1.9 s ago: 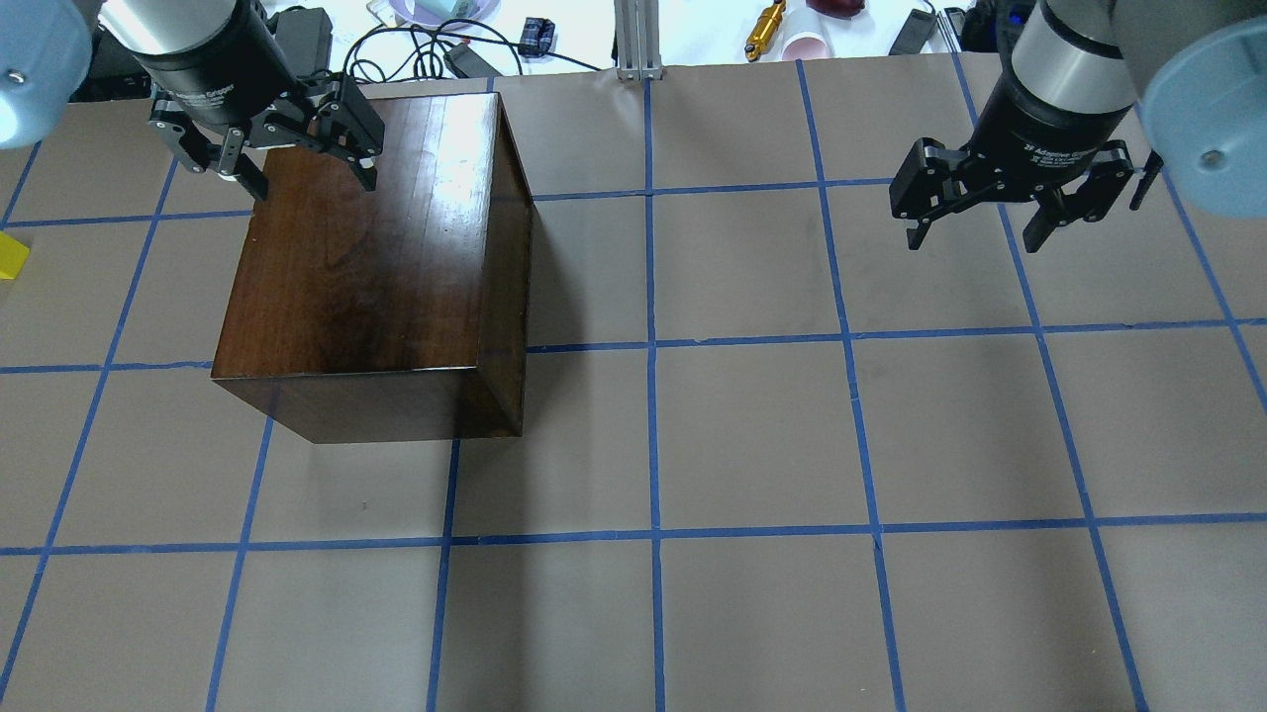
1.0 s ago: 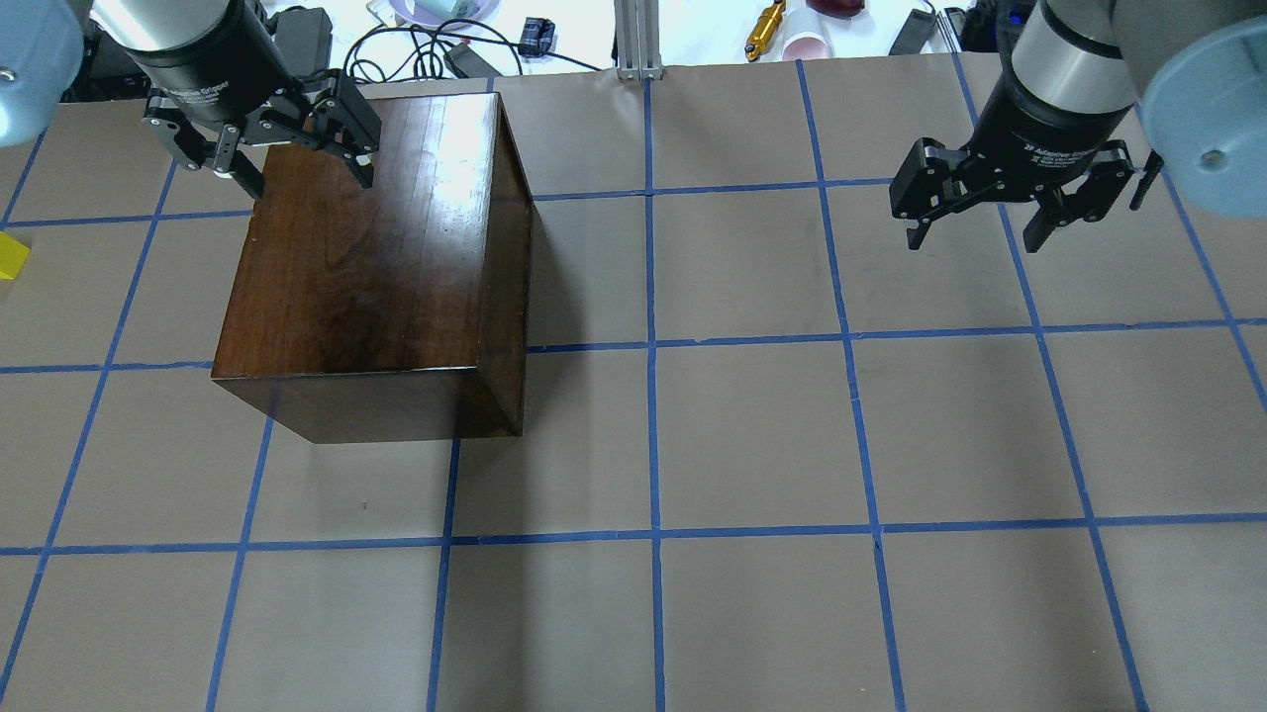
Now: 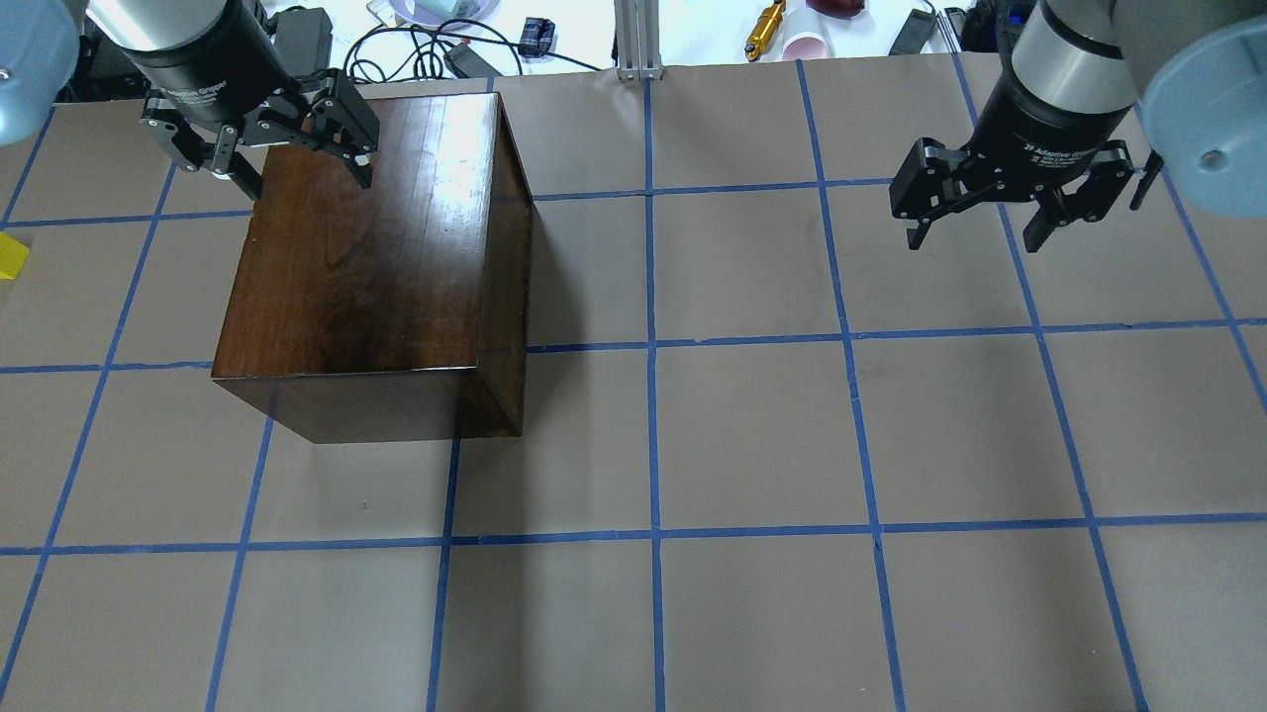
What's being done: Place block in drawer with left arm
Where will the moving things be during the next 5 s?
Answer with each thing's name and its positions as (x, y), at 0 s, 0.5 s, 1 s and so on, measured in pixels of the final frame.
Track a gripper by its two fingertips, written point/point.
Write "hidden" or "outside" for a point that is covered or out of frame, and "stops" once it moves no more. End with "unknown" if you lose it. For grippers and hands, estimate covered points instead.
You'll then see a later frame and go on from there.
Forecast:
robot's left gripper: (268, 191)/(368, 180) (268, 191)/(368, 180) (268, 191)/(368, 180) (267, 191)/(368, 180) (268, 191)/(368, 180) (266, 189)/(366, 178) (238, 180)/(333, 172) (170, 194)/(252, 187) (120, 206)/(191, 198) (112, 227)/(169, 213) (157, 241)/(199, 221)

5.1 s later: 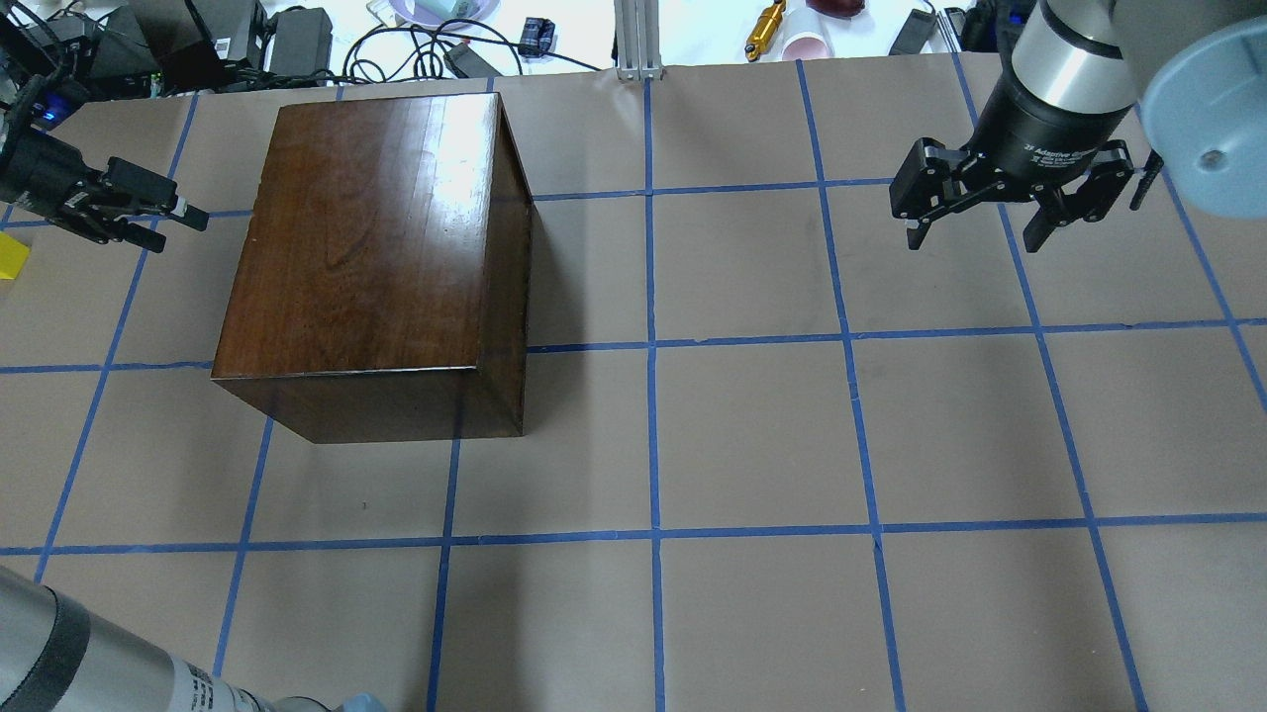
wooden drawer: hidden hidden hidden hidden hidden hidden (317, 261) (305, 261) (295, 262) (286, 262) (277, 263)
robot's left gripper: (168, 244)/(208, 224) (206, 260)/(239, 236) (227, 270)/(259, 244) (237, 271)/(269, 246) (248, 274)/(276, 252) (246, 278)/(270, 263) (225, 287)/(252, 273) (209, 289)/(237, 277) (195, 297)/(225, 285) (179, 297)/(212, 287) (160, 302)/(195, 294)

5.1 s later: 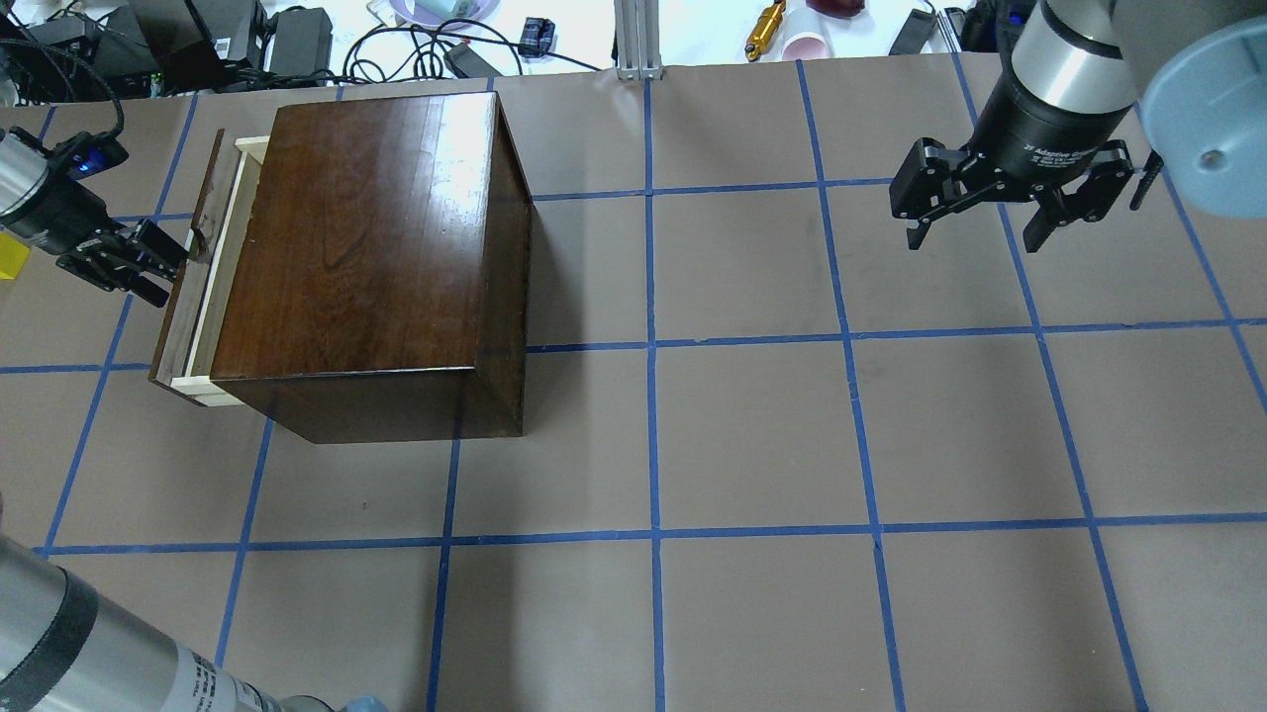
wooden drawer: (275, 263) (254, 265) (244, 265) (238, 266) stops
robot's left gripper: (155, 303)/(190, 295) (130, 300)/(168, 294) (122, 300)/(161, 295) (114, 303)/(153, 298) (104, 308)/(143, 302) (99, 308)/(140, 301) (80, 302)/(137, 291) (53, 287)/(115, 278) (1, 233)/(69, 226) outside/(34, 200) outside

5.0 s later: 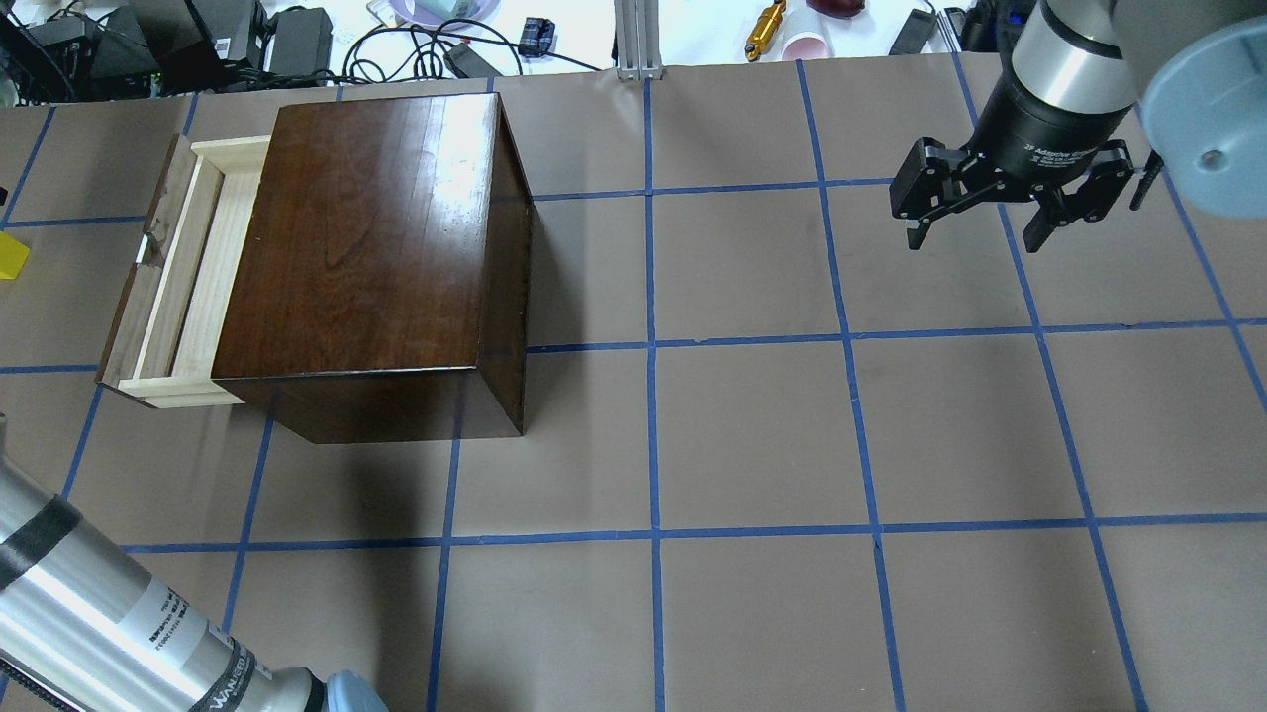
robot's left gripper: outside outside outside outside/(3, 247) outside/(10, 244) outside/(7, 246) outside outside outside outside outside

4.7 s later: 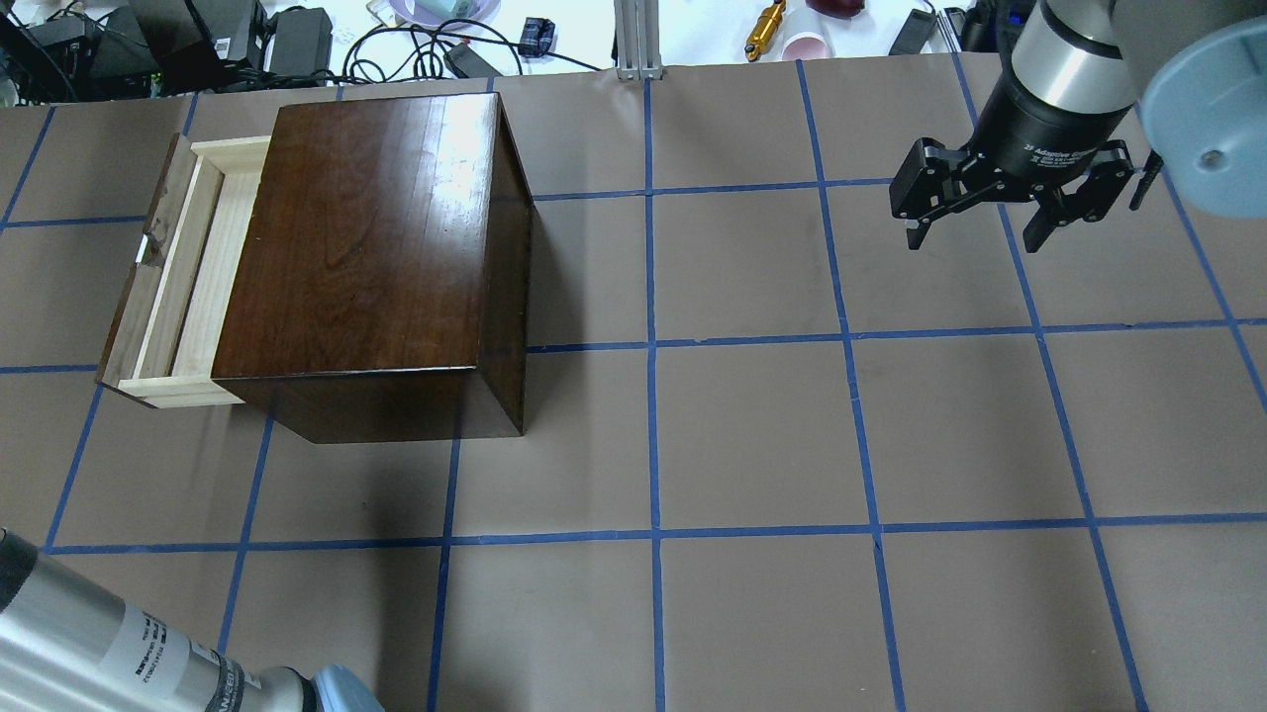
yellow block: hidden hidden (115, 180) (161, 220) (193, 250) (209, 263) stops
robot's left gripper: outside outside/(12, 168) (74, 161)/(122, 158) (137, 207)/(183, 203) (186, 247)/(229, 243) (192, 252)/(242, 248) (144, 233)/(221, 227) (85, 216)/(175, 209) (24, 210)/(128, 202) (25, 209)/(132, 202) (140, 203)/(248, 188)

